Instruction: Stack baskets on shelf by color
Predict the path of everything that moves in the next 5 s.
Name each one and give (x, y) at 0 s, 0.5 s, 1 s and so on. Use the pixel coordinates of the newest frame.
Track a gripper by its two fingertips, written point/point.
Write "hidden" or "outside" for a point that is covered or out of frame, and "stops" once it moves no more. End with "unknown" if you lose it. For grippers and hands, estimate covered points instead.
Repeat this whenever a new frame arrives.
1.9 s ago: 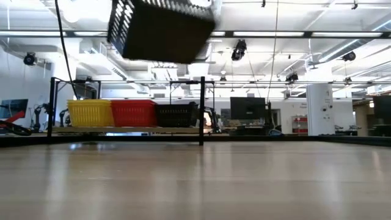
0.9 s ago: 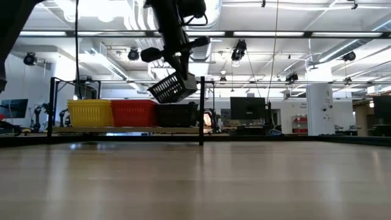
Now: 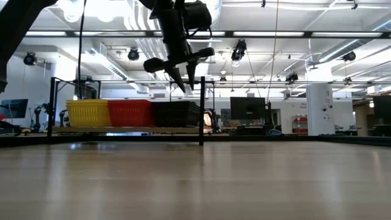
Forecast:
robot's left gripper: (185, 91)/(190, 90) (186, 74)/(188, 70) (174, 98)/(172, 99) (178, 97)/(177, 99) (176, 106)/(176, 108) (175, 112)/(175, 112) (179, 110)/(179, 110) (176, 107)/(176, 107) (169, 105)/(168, 106) (163, 93)/(163, 94) (180, 41)/(184, 35)

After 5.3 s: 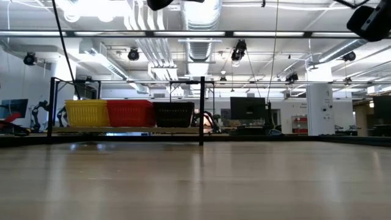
robot's left gripper: (202, 4)/outside outside outside outside outside (161, 10)/outside (123, 32)/(123, 20) (102, 49)/(100, 40) (94, 52)/(94, 52) (98, 59)/(98, 59) (99, 63)/(99, 63)
robot's right gripper: outside (310, 19)/(310, 19) (313, 24)/(313, 24) (320, 41)/(320, 41) (310, 61)/(310, 61) (313, 65)/(313, 65) (313, 69)/(313, 69) (312, 71)/(312, 71) stops

